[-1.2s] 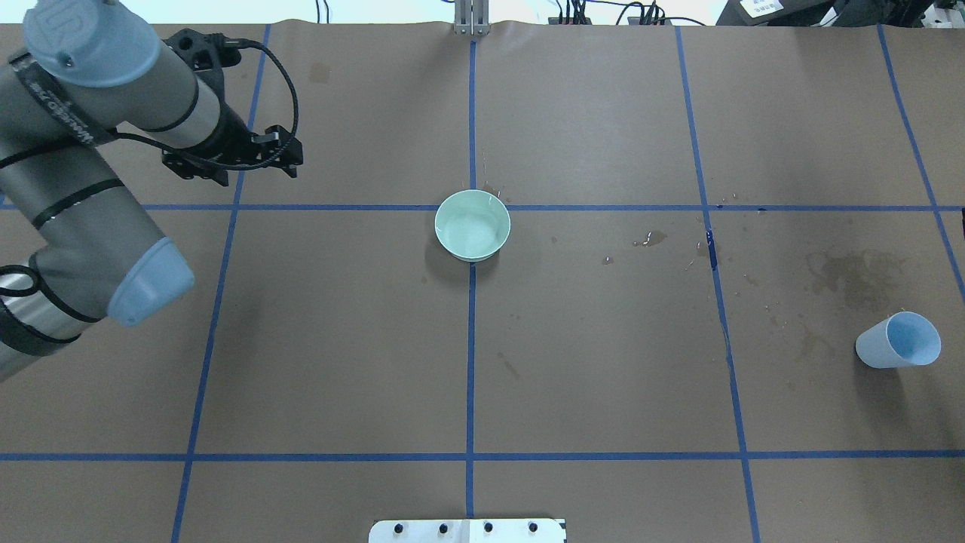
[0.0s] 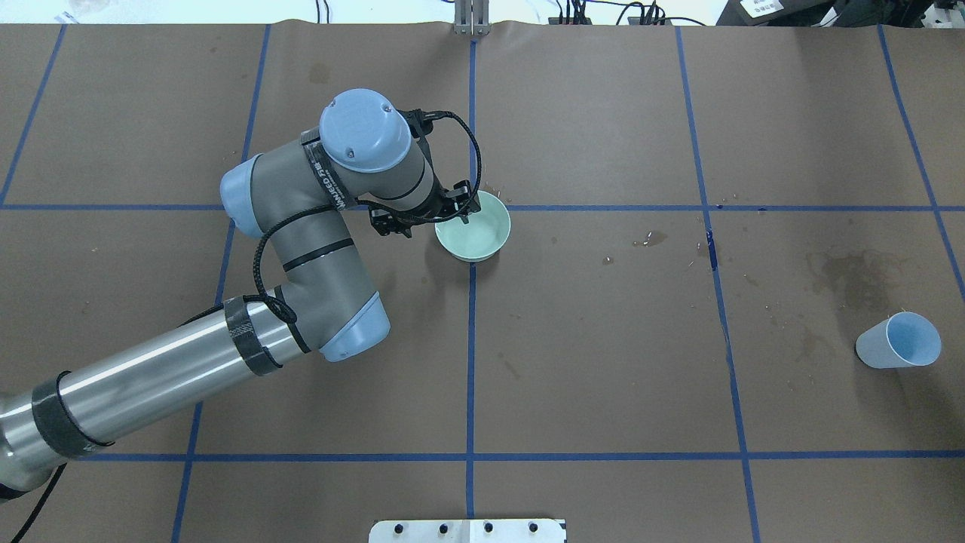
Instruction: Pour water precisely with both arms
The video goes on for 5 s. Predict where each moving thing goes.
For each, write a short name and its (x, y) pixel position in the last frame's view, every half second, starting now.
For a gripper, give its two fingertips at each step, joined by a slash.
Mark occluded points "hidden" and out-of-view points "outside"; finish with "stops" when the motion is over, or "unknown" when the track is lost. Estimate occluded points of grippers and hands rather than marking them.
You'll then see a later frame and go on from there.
pale green bowl: (472, 226) (472, 226) (473, 228) (468, 208) (412, 170) (276, 196) (153, 263) (64, 314) (15, 325) (0, 328) (0, 331)
robot's left gripper: (410, 229)/(462, 216) (415, 237)/(461, 227) (430, 240)/(449, 236) (441, 225)/(442, 225) (392, 170)/(394, 169) (235, 191)/(237, 191) (115, 269)/(117, 269) (29, 316)/(31, 316) outside outside outside

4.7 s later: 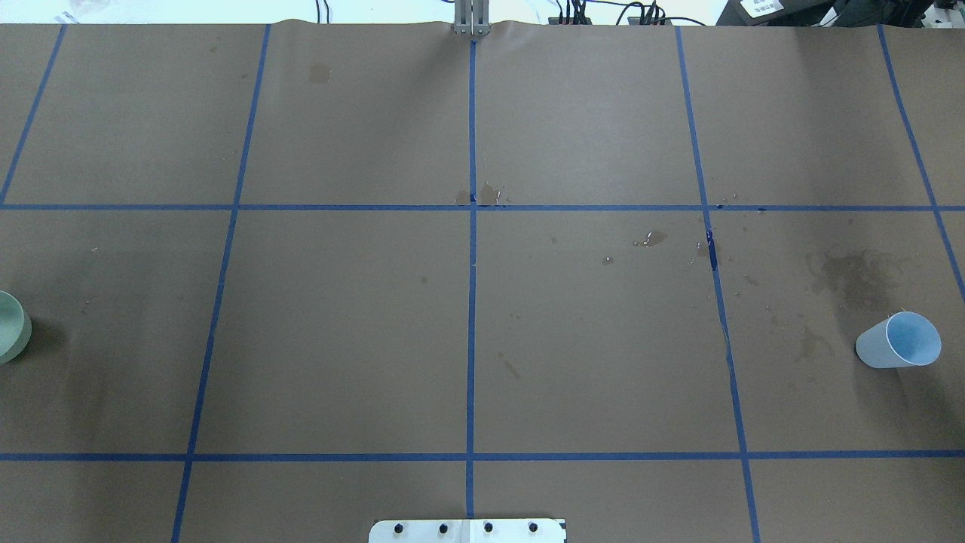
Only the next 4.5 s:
robot's left gripper: outside outside outside outside/(2, 215) outside outside outside outside stops

